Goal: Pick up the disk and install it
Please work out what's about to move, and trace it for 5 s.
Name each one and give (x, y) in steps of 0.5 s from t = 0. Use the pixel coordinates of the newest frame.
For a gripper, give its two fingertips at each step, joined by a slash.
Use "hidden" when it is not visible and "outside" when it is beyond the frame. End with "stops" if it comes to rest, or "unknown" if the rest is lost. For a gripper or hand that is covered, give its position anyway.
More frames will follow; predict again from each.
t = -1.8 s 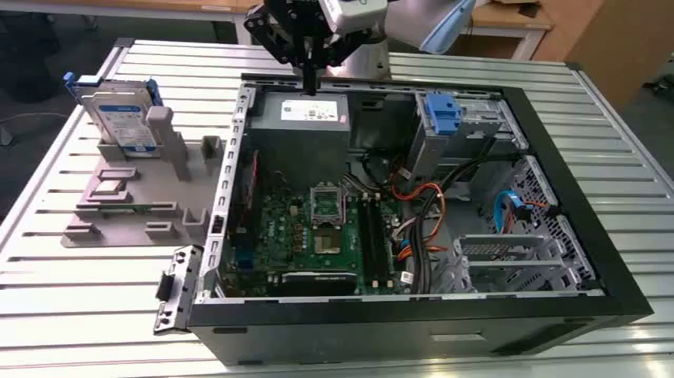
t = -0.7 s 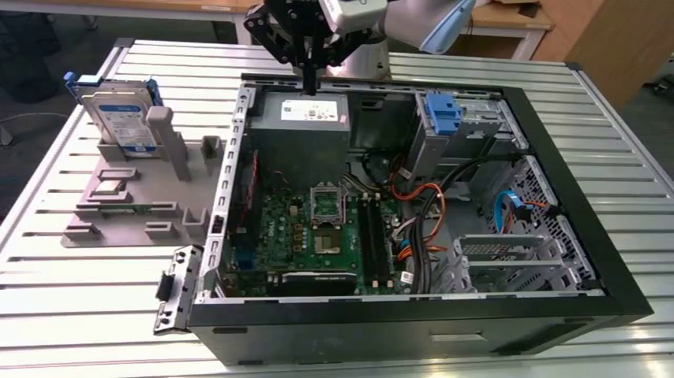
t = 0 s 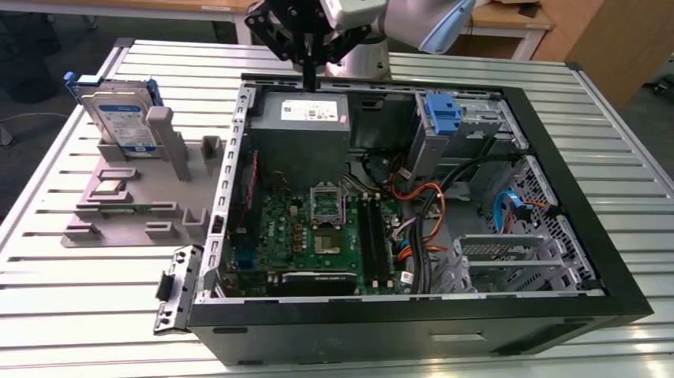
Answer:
black robot gripper: (305, 91)/(313, 91) (303, 88)/(310, 88) (301, 85)/(307, 85) (294, 82)/(301, 82) (286, 80)/(293, 80) (280, 78)/(286, 78) (271, 77)/(277, 77) (260, 76)/(267, 76) (249, 76)/(256, 76) (236, 75)/(243, 75) (223, 75)/(230, 75)

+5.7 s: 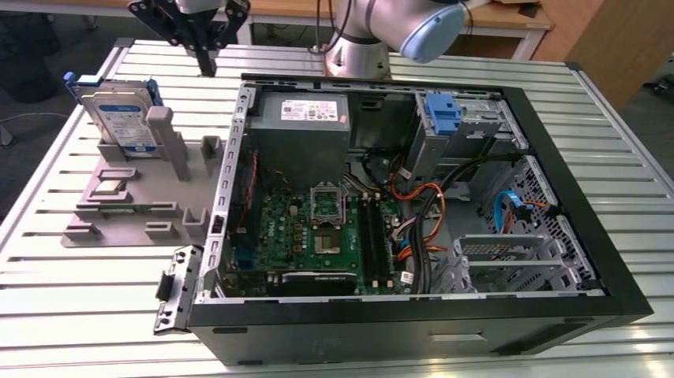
black robot gripper: (205, 75)/(212, 75) (196, 74)/(202, 74) (187, 73)/(193, 73) (178, 71)/(186, 71) (169, 70)/(177, 70) (160, 70)/(167, 70) (152, 70)/(160, 70) (150, 70)/(158, 70) (148, 70)/(156, 70) (146, 70)/(154, 70) (137, 70)/(144, 70)

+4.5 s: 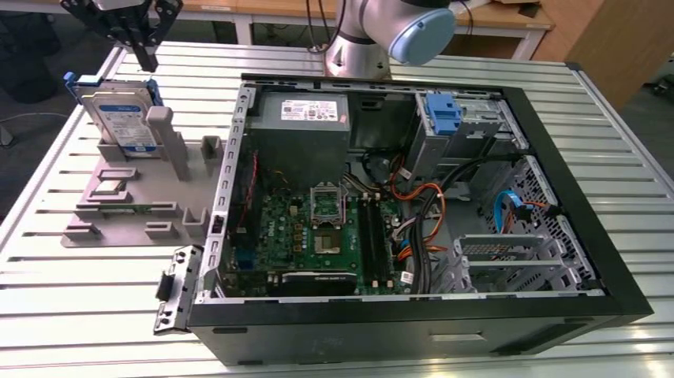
black robot gripper: (146, 70)/(154, 70) (137, 70)/(144, 70) (125, 70)/(132, 70) (114, 70)/(121, 70) (109, 70)/(117, 70) (103, 71)/(111, 71) stops

